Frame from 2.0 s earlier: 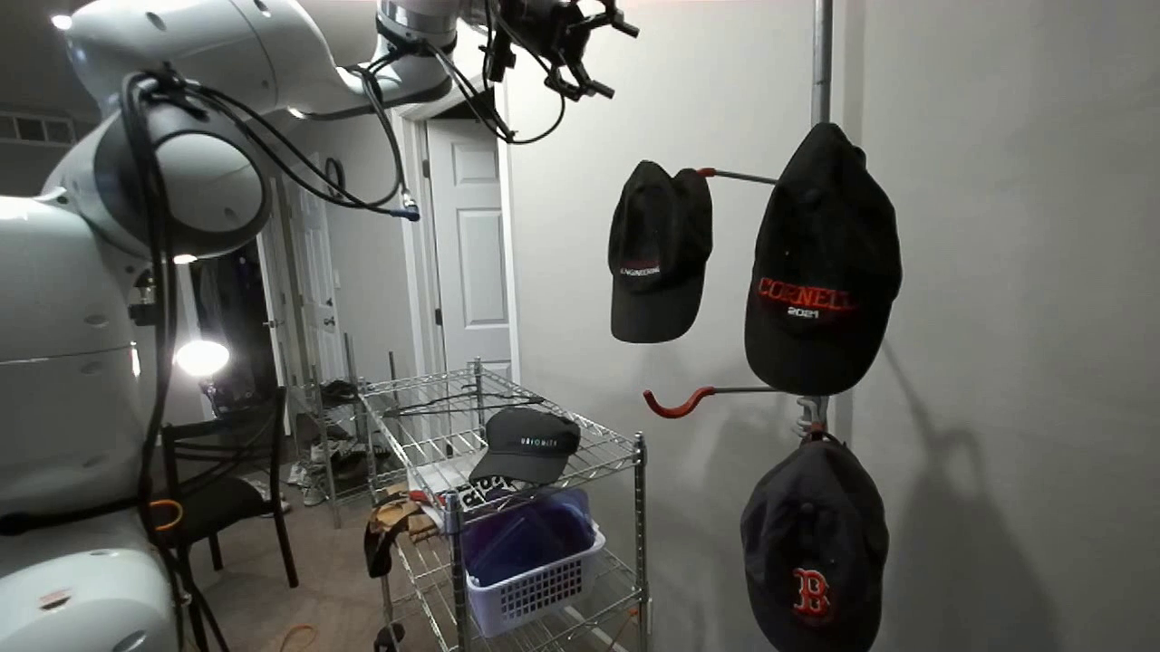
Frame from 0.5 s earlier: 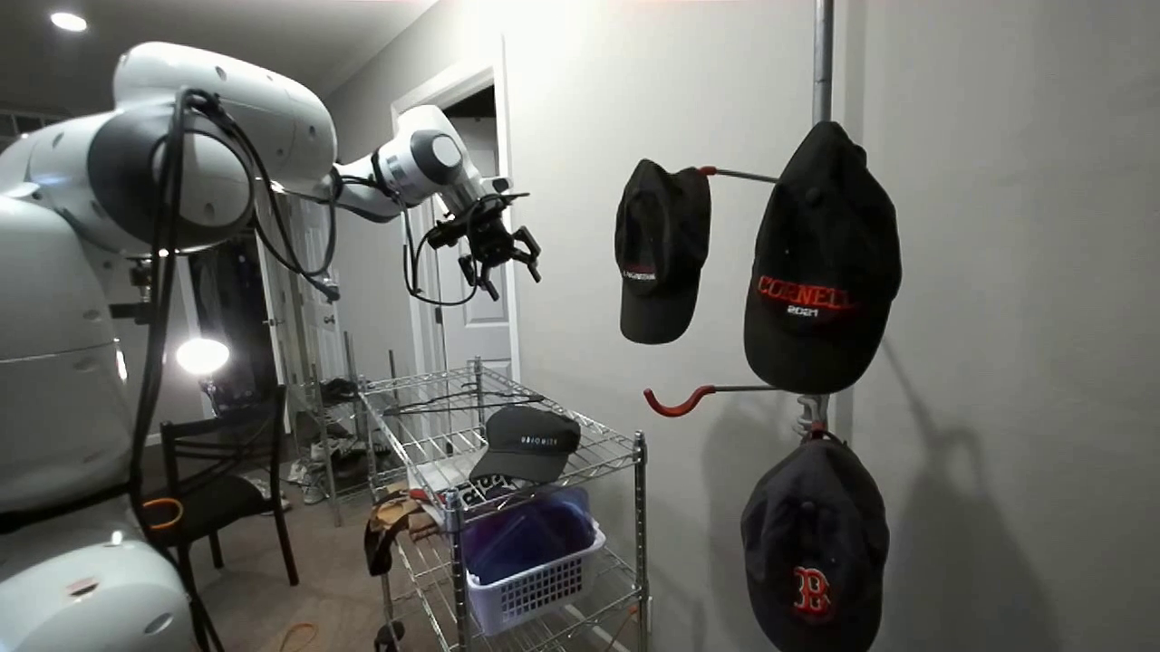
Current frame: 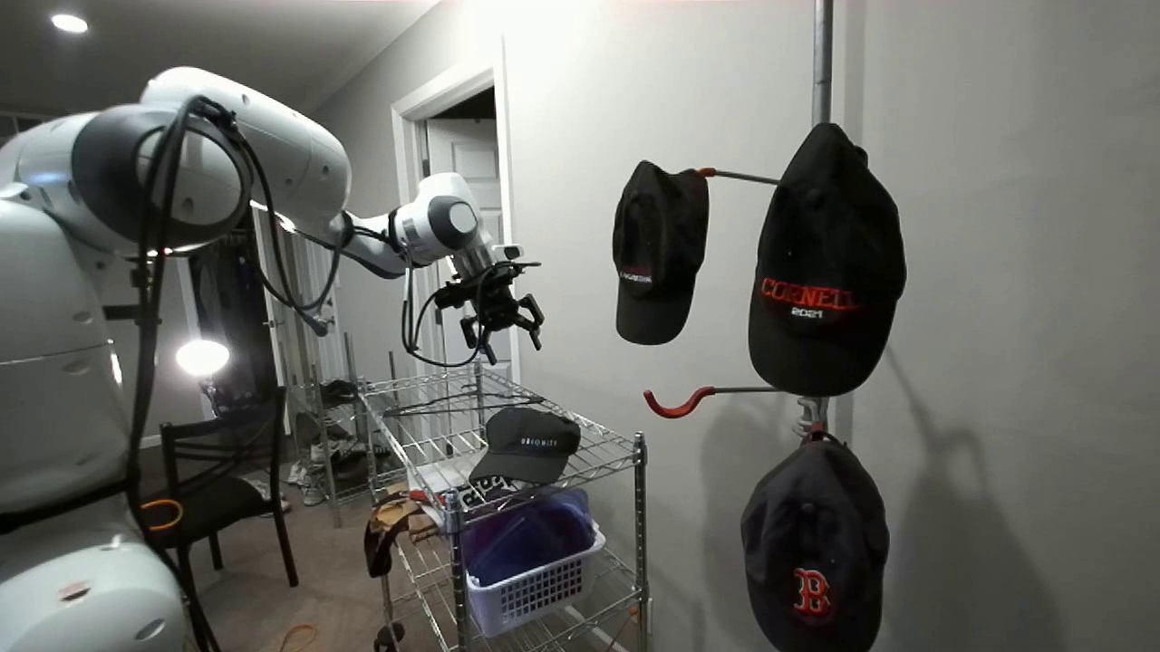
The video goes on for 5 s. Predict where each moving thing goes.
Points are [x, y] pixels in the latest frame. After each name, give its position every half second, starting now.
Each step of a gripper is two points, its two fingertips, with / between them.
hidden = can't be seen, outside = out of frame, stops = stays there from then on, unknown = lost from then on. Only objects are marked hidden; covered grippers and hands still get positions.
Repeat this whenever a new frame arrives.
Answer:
gripper: [538, 349]/[497, 363] [525, 368]/[482, 381] [523, 354]/[481, 368] [517, 351]/[476, 365] [481, 368]/[441, 382] [502, 390]/[462, 404] [508, 411]/[473, 423] [498, 422]/[481, 428] [492, 424]/[491, 425] [519, 377]/[518, 378] [524, 348]/[515, 353]

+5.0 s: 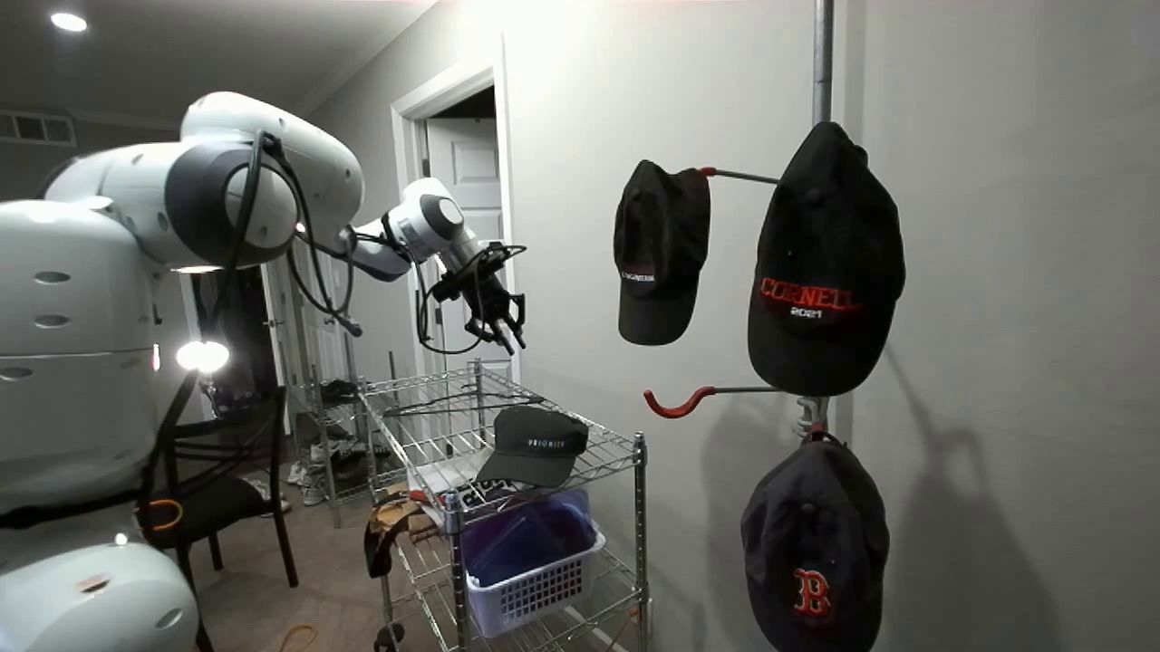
dark gray cap with white lettering: [535, 446] [535, 446] [534, 447] [533, 449] [538, 449] [564, 403] [581, 371] [597, 365] [603, 388] [618, 403] [627, 396]
gripper: [524, 348]/[515, 353] [519, 386]/[491, 399] [526, 411]/[489, 426] [517, 428]/[497, 435] [515, 424]/[515, 424] [545, 374]/[544, 375] [560, 333]/[559, 333] [576, 336]/[575, 336] [585, 353]/[584, 354] [601, 359]/[601, 360] [623, 345]/[622, 345]

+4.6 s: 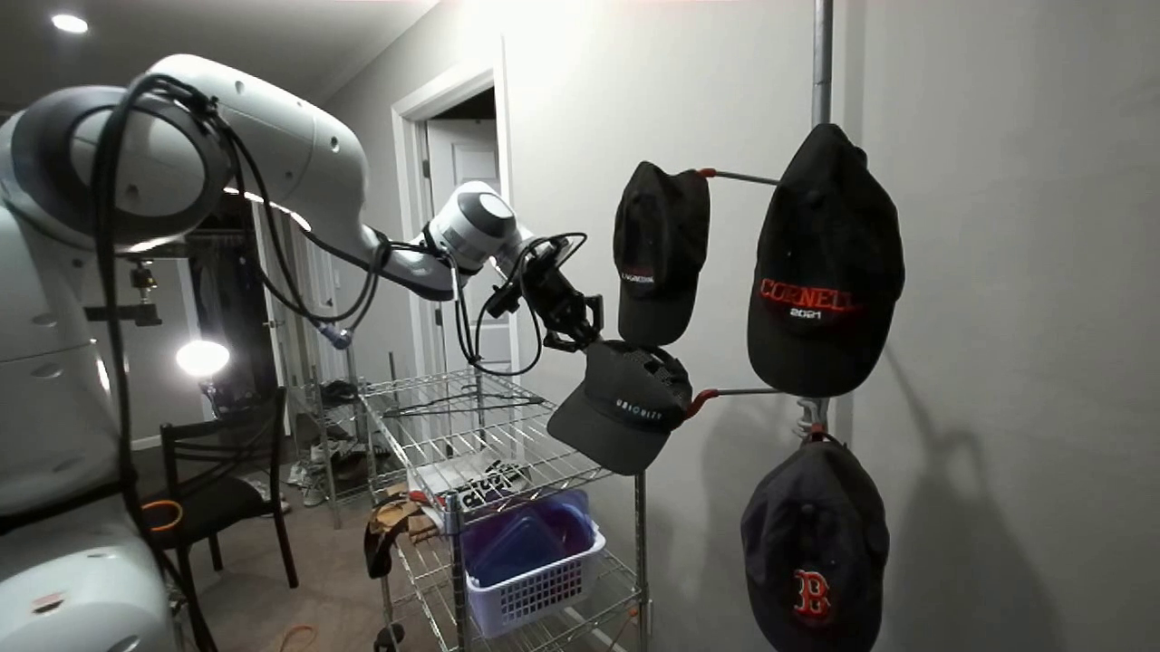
dark gray cap with white lettering: [622, 406] [628, 393] [634, 387] [634, 419] [636, 443] [638, 458] [647, 466] [651, 473] [654, 474] [665, 468] [665, 470]
gripper: [606, 359]/[606, 360] [623, 341]/[622, 341] [617, 325]/[616, 326] [613, 371]/[613, 371] [608, 392]/[607, 392] [600, 411]/[584, 416] [600, 408]/[563, 418] [580, 401]/[537, 412] [546, 388]/[503, 398] [510, 364]/[469, 374] [507, 360]/[466, 369]

